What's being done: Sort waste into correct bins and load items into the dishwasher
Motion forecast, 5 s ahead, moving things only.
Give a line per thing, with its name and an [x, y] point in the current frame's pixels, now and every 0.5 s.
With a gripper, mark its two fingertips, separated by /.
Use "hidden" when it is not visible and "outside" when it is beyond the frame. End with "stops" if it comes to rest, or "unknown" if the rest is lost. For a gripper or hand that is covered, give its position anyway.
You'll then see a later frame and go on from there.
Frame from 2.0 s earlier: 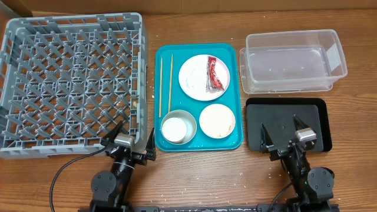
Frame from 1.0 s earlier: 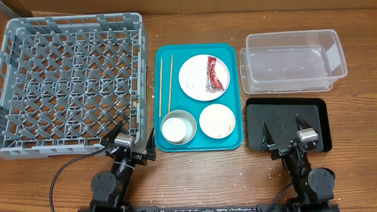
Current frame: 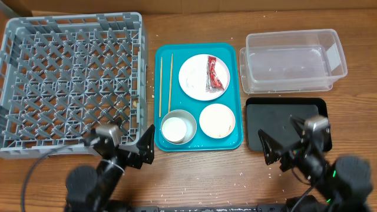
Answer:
red wrapper: [214, 74] [214, 74] [214, 74] [214, 74] hidden hidden [288, 67] [288, 67] [289, 67] stops
white napkin: [197, 77] [197, 77] [197, 77] [197, 77] [197, 77] [197, 77] [197, 77] [197, 77] [223, 73] [250, 68] [270, 64]
robot's left gripper: [121, 119]/[152, 125] [124, 106]/[156, 105] [135, 108]/[161, 104] [129, 113]/[162, 120] [122, 127]/[157, 139] stops
robot's right gripper: [259, 130]/[289, 116] [240, 80]/[265, 75] [203, 77]/[220, 74] [218, 88]/[219, 88] [237, 55]/[237, 55] [249, 61]/[268, 63] [183, 74]/[207, 66] [204, 80]/[204, 80] [246, 53]/[246, 53] [249, 67]/[270, 70] [201, 111]/[220, 108]

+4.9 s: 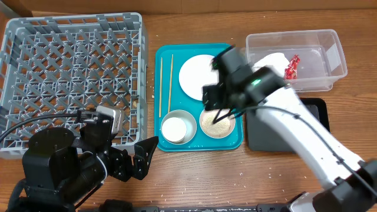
small pale pink bowl: [217, 121] [217, 121] [220, 120] [225, 118] [240, 117] [260, 116] [280, 114] [278, 113] [263, 113] hidden [216, 118]
white rice: [216, 123] [216, 123] [220, 122] [224, 120] [241, 124] [264, 129] [286, 134] [291, 134] [290, 131] [288, 128] [287, 127]
robot's right gripper: [204, 103]/[226, 100] [202, 118]/[214, 116] [201, 119]/[211, 116] [212, 122]/[212, 122] [223, 103]/[224, 103] [261, 101]/[261, 101] [287, 106]/[287, 106] [284, 102]/[284, 102] [266, 106]/[266, 106] [211, 121]/[211, 121] [201, 128]/[215, 122]

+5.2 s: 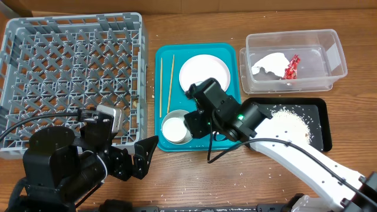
white cup: [174, 129] [174, 129] [177, 126] [189, 112] [202, 103] [198, 108] [190, 109] [145, 105] [103, 117] [106, 124] [103, 128]
robot's left gripper: [121, 127]/[156, 138] [121, 126]/[156, 137] [120, 120]/[156, 131] [131, 103]/[163, 103] [177, 89]/[180, 100] [196, 104]/[194, 117] [195, 106]/[196, 114] [119, 111]/[136, 105] [95, 122]/[114, 114] [98, 129]/[116, 121] [90, 130]/[110, 120]
robot's right gripper: [186, 124]/[201, 117] [179, 126]/[194, 120] [186, 129]/[187, 129] [204, 97]/[204, 97] [220, 92]/[220, 91] [208, 101]/[208, 101] [208, 105]/[209, 92] [240, 91]/[249, 87] [239, 95]/[253, 92] stops

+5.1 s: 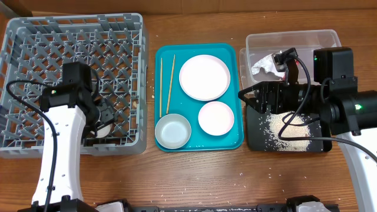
robot's left gripper: [89, 133]/[109, 121] [83, 124]/[113, 107] [51, 146]/[101, 140] [52, 153]/[102, 148] [61, 165]/[109, 160] [62, 167]/[110, 161] [62, 167]/[110, 161] [62, 167]/[110, 161] [83, 122]/[124, 124] [143, 103]/[170, 96] [162, 90]/[174, 88]
robot's right gripper: [240, 96]/[254, 93] [240, 96]/[254, 93] [238, 103]/[258, 99] [238, 103]/[258, 99] [243, 94]/[268, 80] [250, 133]/[279, 113] [253, 130]/[281, 116] stops

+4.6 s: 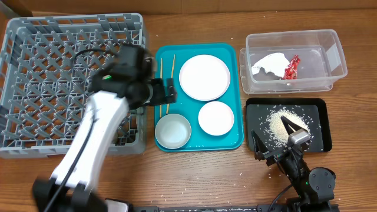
wooden chopstick: [170, 84] [170, 84] [168, 84] [144, 74] [129, 69] hidden hidden hidden hidden hidden hidden
robot's left gripper: [147, 99]/[175, 94] [162, 89]/[175, 88] [166, 95]/[167, 95] [138, 72]/[138, 72] [128, 76]/[129, 76] [135, 65]/[141, 64] [157, 81]/[167, 81] [163, 94]/[167, 94] [150, 69]/[152, 69] [156, 80]/[163, 80] [162, 92]/[162, 92]

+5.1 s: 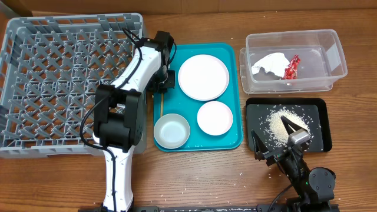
small pale pink bowl: [214, 118] [214, 118] [214, 118] [214, 118] [214, 118] [214, 118] [212, 114] hidden [97, 73] [98, 75] [99, 79]
wooden chopstick: [162, 87] [150, 64] [127, 84] hidden hidden hidden hidden hidden hidden hidden hidden
robot's left gripper: [162, 93]/[162, 93] [147, 62]/[148, 62] [127, 83]/[127, 83] [132, 77]/[137, 76] [183, 84]/[201, 86] [196, 108]/[205, 110] [195, 114]/[195, 114] [103, 72]/[103, 72] [82, 72]/[82, 72] [95, 72]/[97, 73] [95, 76]/[95, 76]

